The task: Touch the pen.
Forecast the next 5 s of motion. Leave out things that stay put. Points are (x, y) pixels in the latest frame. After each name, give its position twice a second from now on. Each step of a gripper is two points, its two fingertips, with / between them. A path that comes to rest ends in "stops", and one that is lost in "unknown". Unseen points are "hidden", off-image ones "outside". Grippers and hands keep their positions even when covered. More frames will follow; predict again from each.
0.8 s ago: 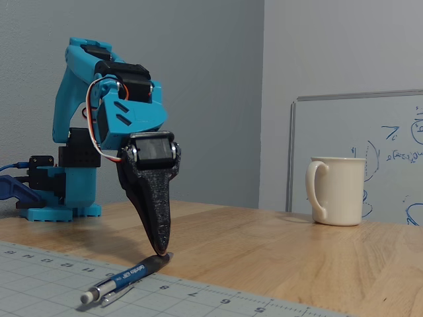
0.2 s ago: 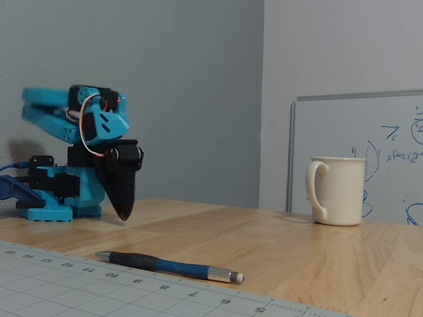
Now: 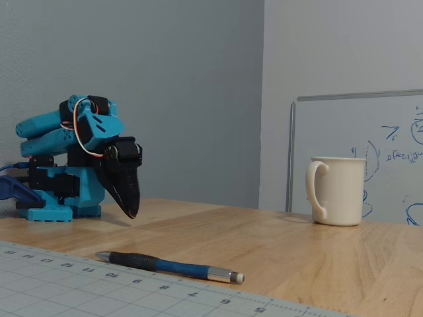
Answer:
black robot gripper: (132, 218)/(134, 217) (132, 219)/(134, 217) (132, 219)/(134, 217) (132, 219)/(134, 217) (132, 219)/(134, 217) (134, 212)/(136, 211) (137, 201)/(140, 200) (141, 190)/(143, 189) (154, 160)/(156, 159) (158, 161)/(161, 160) (163, 186)/(165, 186)

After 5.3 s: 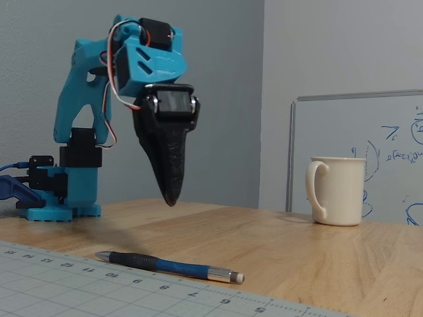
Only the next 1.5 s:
black robot gripper: (170, 205)/(172, 205) (149, 233)/(151, 233) (147, 254)/(148, 254) (147, 255)/(148, 254)

